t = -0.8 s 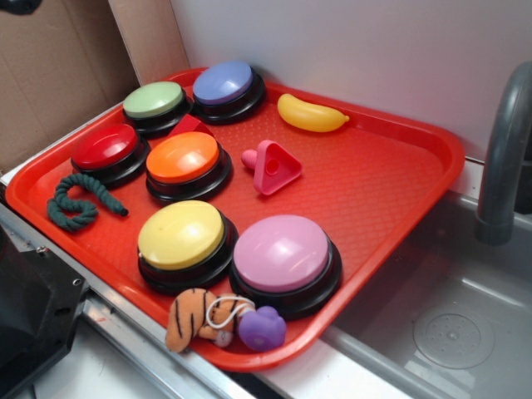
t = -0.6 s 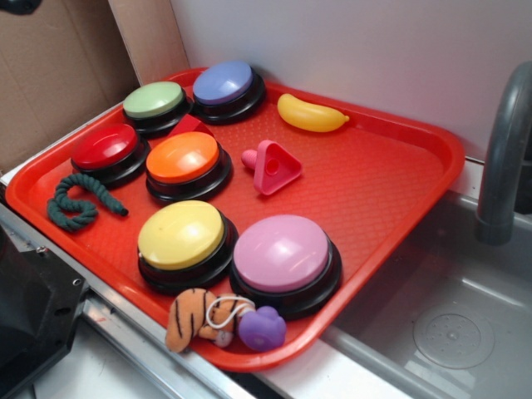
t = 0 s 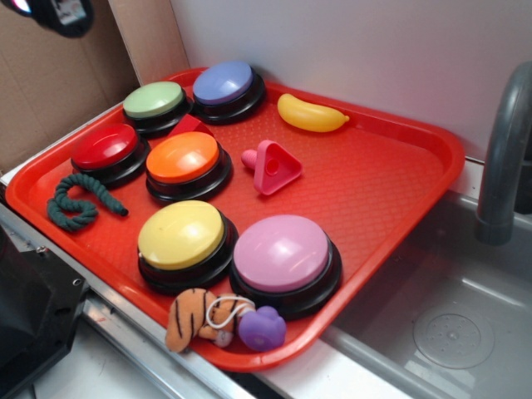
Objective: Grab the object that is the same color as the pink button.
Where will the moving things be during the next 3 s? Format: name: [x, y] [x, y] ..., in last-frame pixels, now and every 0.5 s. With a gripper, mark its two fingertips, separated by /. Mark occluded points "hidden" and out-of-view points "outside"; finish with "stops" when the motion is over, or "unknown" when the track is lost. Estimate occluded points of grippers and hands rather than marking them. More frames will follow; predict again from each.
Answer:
robot's right gripper: [47, 21]/[83, 34] [136, 61]/[183, 79] [215, 114]/[264, 139] [243, 141]/[290, 173] [255, 153]/[300, 186] [266, 161]/[294, 181] [261, 147]/[285, 163]

